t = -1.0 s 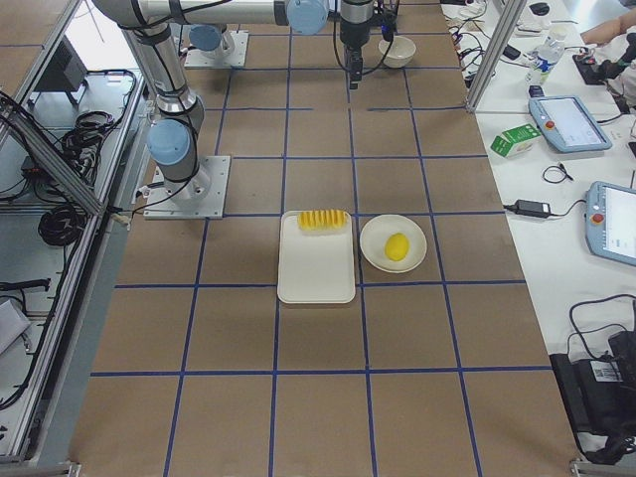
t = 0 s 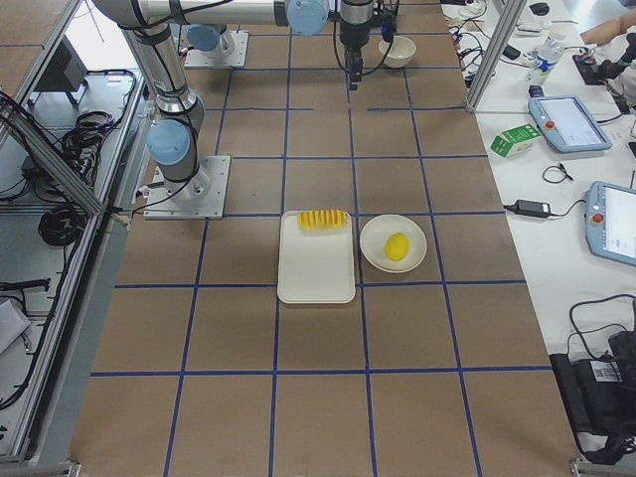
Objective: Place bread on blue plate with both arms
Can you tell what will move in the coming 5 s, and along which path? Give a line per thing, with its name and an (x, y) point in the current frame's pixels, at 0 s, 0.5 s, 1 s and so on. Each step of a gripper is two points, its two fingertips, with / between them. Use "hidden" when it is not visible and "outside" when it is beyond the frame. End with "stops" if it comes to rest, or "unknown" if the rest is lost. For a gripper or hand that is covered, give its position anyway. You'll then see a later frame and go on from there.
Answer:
yellow ridged bread: (322, 220) (322, 220) (322, 220) (322, 220) (322, 220) (322, 220) (322, 220) (322, 220) (325, 218) (329, 217) (341, 191)
robot's right gripper: (350, 68)/(353, 89) (351, 62)/(352, 83) (347, 57)/(348, 77) (344, 87)/(344, 109) (337, 164)/(335, 187) (330, 209)/(330, 232) (328, 209)/(329, 233) (323, 204)/(324, 228) (321, 207)/(321, 226) (327, 215)/(327, 218) (347, 201)/(347, 203)

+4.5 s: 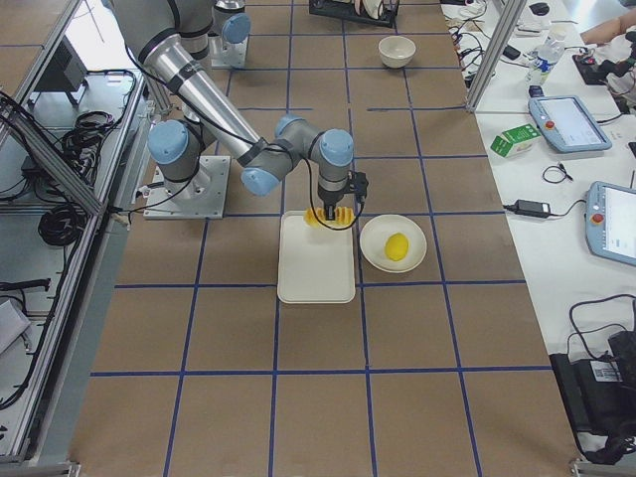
yellow ridged bread: (329, 217) (342, 189) (355, 162) (362, 137) (360, 119) (357, 109) (354, 99) (350, 99) (345, 104) stops
blue plate: hidden hidden (344, 64) (344, 78) (345, 95) (346, 98) stops
robot's left gripper: outside outside (343, 16)/(343, 16) (340, 67)/(340, 67) (342, 77)/(342, 77) (352, 45)/(357, 53) (344, 6)/(349, 18) outside/(348, 7) stops
robot's right gripper: (328, 215)/(328, 217) (348, 198)/(349, 201) (360, 161)/(360, 163) (361, 133)/(361, 135) (360, 114)/(360, 116) (358, 110)/(358, 111) (356, 97)/(356, 98) (346, 95)/(346, 96) (347, 91)/(345, 102) (361, 82)/(360, 100) (358, 72)/(360, 91)

